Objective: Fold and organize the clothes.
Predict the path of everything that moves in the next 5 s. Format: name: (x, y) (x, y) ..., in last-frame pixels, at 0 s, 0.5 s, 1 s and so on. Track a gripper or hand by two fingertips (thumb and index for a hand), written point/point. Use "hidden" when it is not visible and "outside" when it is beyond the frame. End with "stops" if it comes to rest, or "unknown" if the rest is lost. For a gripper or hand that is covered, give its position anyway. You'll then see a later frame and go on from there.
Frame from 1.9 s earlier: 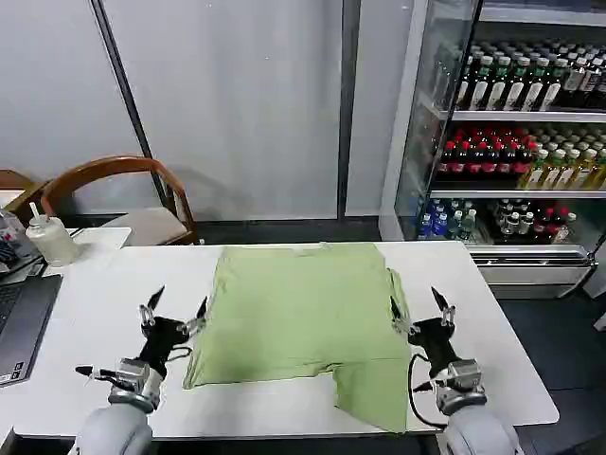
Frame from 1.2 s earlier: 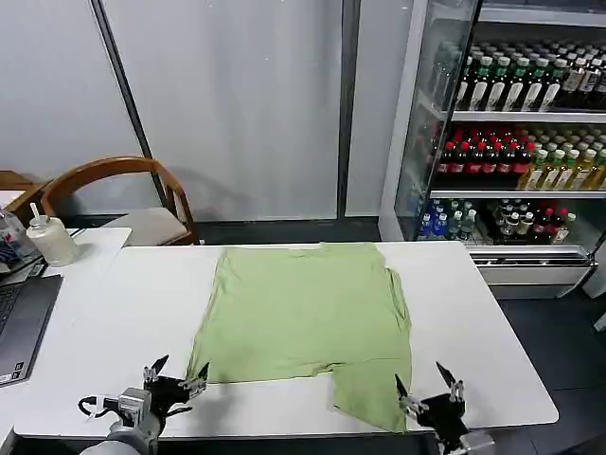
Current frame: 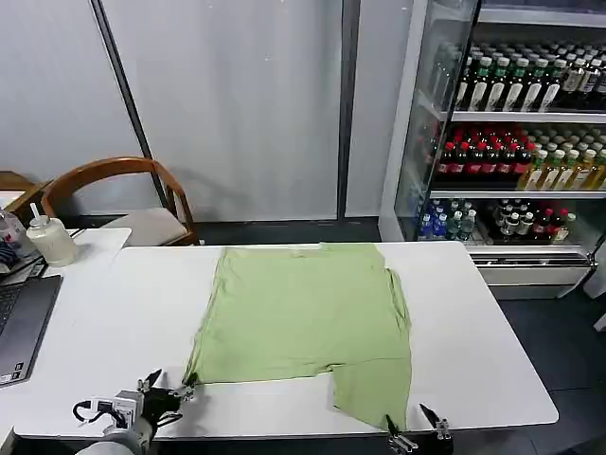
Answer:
light green polo shirt: (308, 322) (306, 321) (306, 317) (308, 305) (307, 296) (305, 291) stops
robot's left gripper: (177, 374)/(179, 374) (184, 378)/(185, 378) (191, 357)/(191, 357) (197, 315)/(197, 315) (200, 296)/(200, 296) (207, 296)/(207, 296) (209, 293)/(209, 293) (209, 294)/(210, 294) (204, 293)/(205, 293) (191, 292)/(218, 293) (181, 288)/(210, 291)
robot's right gripper: (401, 416)/(401, 416) (396, 413)/(396, 413) (395, 377)/(395, 377) (389, 332)/(389, 332) (384, 299)/(384, 299) (387, 285)/(387, 285) (387, 279)/(387, 279) (386, 276)/(386, 276) (390, 277)/(390, 277) (376, 280)/(402, 271) (389, 285)/(417, 277)

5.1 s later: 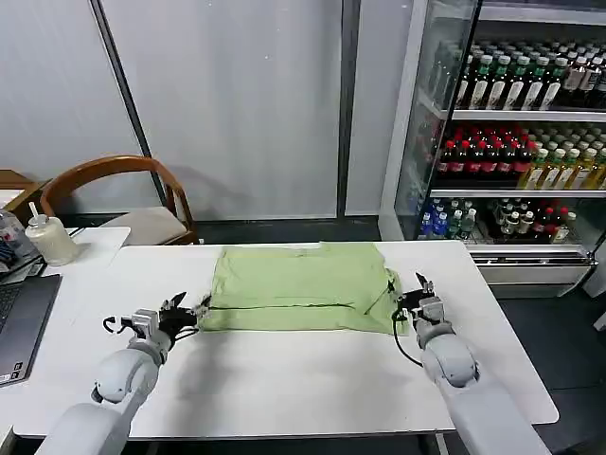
light green polo shirt: (304, 288) (304, 288) (303, 291) (302, 293) (304, 311) (305, 331) (306, 346) stops
robot's left gripper: (184, 291)/(212, 294) (193, 309)/(204, 310) (198, 318)/(199, 318) (200, 323)/(201, 323) (196, 345)/(197, 345) (190, 372)/(191, 372) (168, 382)/(202, 390) (161, 361)/(196, 369) (171, 323)/(204, 330) (182, 289)/(211, 295) (188, 276)/(215, 281)
robot's right gripper: (389, 291)/(417, 283) (400, 317)/(402, 317) (396, 326)/(396, 326) (398, 331)/(398, 331) (405, 350)/(405, 350) (411, 382)/(411, 382) (398, 410)/(431, 398) (406, 384)/(441, 373) (389, 324)/(421, 317) (363, 275)/(390, 269) (355, 258)/(380, 255)

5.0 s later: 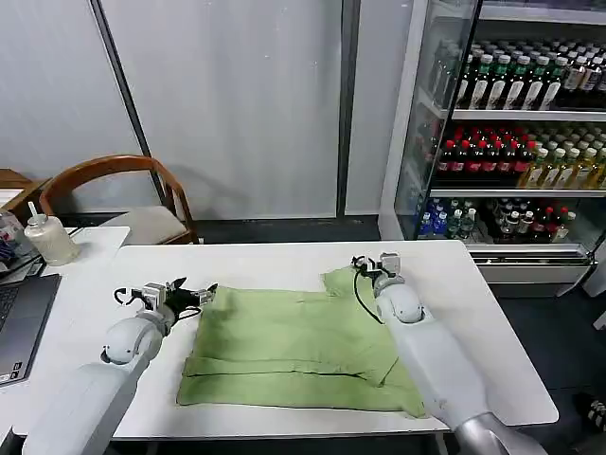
light green polo shirt: (306, 348) (306, 348) (306, 348) (305, 348) (304, 347) (303, 346) (301, 351) (300, 359) (299, 361) stops
human hand on the right: outside outside outside outside outside outside outside outside outside (522, 213)/(526, 202) (509, 214)/(507, 207)
robot's left gripper: (188, 276)/(215, 281) (192, 280)/(217, 285) (196, 280)/(221, 285) (210, 285)/(211, 285) (214, 285)/(215, 285) (210, 283)/(210, 283) (210, 298)/(211, 298) (203, 309)/(204, 309) (200, 313)/(201, 313) (195, 320)/(196, 320) (198, 336)/(198, 336)
robot's right gripper: (355, 258)/(380, 255) (351, 263)/(375, 262) (351, 267)/(375, 266) (361, 269)/(361, 269) (359, 268)/(359, 268) (365, 268)/(365, 268) (378, 288)/(378, 288) (384, 311)/(384, 311) (386, 317)/(386, 317) (388, 326)/(388, 326) (385, 338)/(385, 338)

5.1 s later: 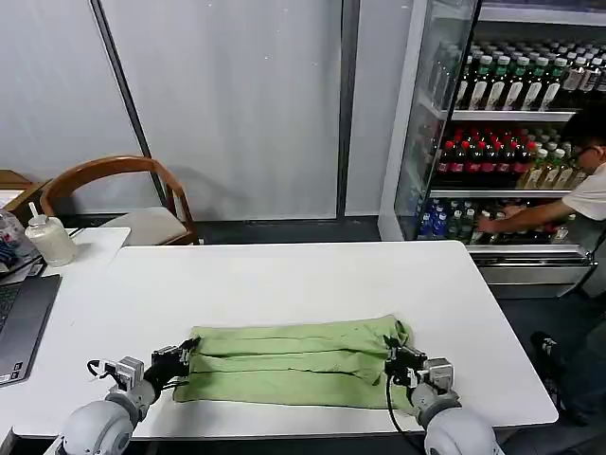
light green polo shirt: (298, 365) (298, 365) (298, 365) (298, 365) (298, 365) (298, 365) (298, 365) (262, 362) (226, 360) (202, 357) (227, 357)
human hand on the left: (485, 217)/(477, 221) outside outside outside outside outside outside outside outside outside (495, 199)/(488, 203)
robot's left gripper: (197, 336)/(198, 336) (197, 341)/(198, 341) (182, 334)/(210, 343) (176, 329)/(206, 336) (171, 336)/(204, 338) (170, 347)/(202, 344) (196, 353)/(197, 353) (198, 353)/(199, 353) (150, 343)/(150, 343) (95, 317)/(95, 317) (171, 297)/(172, 297)
robot's right gripper: (384, 340)/(384, 340) (382, 342)/(382, 342) (370, 353)/(389, 352) (371, 356)/(403, 354) (379, 345)/(413, 342) (385, 340)/(419, 337) (386, 341)/(421, 338) (388, 340)/(423, 337) (389, 335)/(423, 332) (395, 333)/(430, 330) (410, 337)/(446, 335)

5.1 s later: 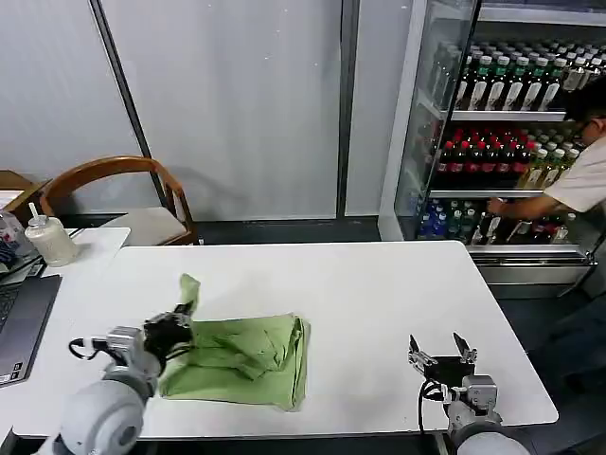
light green polo shirt: (232, 356) (248, 357) (247, 360) (247, 361) (247, 361) (247, 361) (247, 361) (248, 361) (207, 355) (146, 346) (142, 347)
human hand on the left: (495, 199)/(488, 203) (499, 199)/(492, 201) (492, 206)/(484, 209) (522, 226)/(516, 232) (568, 251)/(564, 263) outside outside outside outside outside (488, 220)/(483, 235)
human hand on the right: outside (513, 209)/(518, 200) (517, 221)/(518, 219) (533, 227)/(531, 233) outside outside outside outside outside outside outside
robot's left gripper: (187, 299)/(188, 299) (244, 314)/(245, 314) (253, 321)/(284, 323) (264, 304)/(295, 307) (193, 317)/(226, 317) (187, 339)/(219, 337) (201, 347)/(202, 347) (210, 351)/(210, 351) (196, 336)/(196, 336) (87, 308)/(88, 308) (133, 314)/(135, 314)
robot's right gripper: (413, 338)/(449, 336) (422, 338)/(458, 337) (421, 339)/(458, 337) (419, 339)/(455, 337) (413, 333)/(449, 331) (415, 333)/(451, 330) (414, 334)/(450, 332) (415, 336)/(451, 334) (412, 335)/(447, 332) (402, 330)/(437, 326) (407, 333)/(443, 330)

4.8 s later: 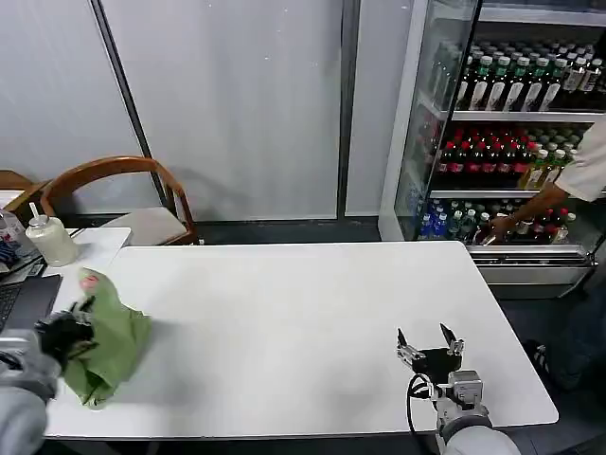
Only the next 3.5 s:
light green polo shirt: (100, 339) (204, 357) (235, 357) (266, 357) (278, 357) stops
robot's left gripper: (84, 295)/(85, 295) (237, 330)/(238, 331) (269, 313)/(291, 318) (299, 308)/(332, 315) (247, 269)/(281, 275) (165, 260)/(200, 267) (140, 265)/(176, 272) (132, 265)/(167, 272)
robot's right gripper: (401, 331)/(436, 327) (413, 337)/(449, 334) (422, 333)/(459, 330) (429, 301)/(467, 296) (421, 277)/(458, 271) (400, 271)/(434, 264) (388, 269)/(420, 263) (392, 268)/(424, 261)

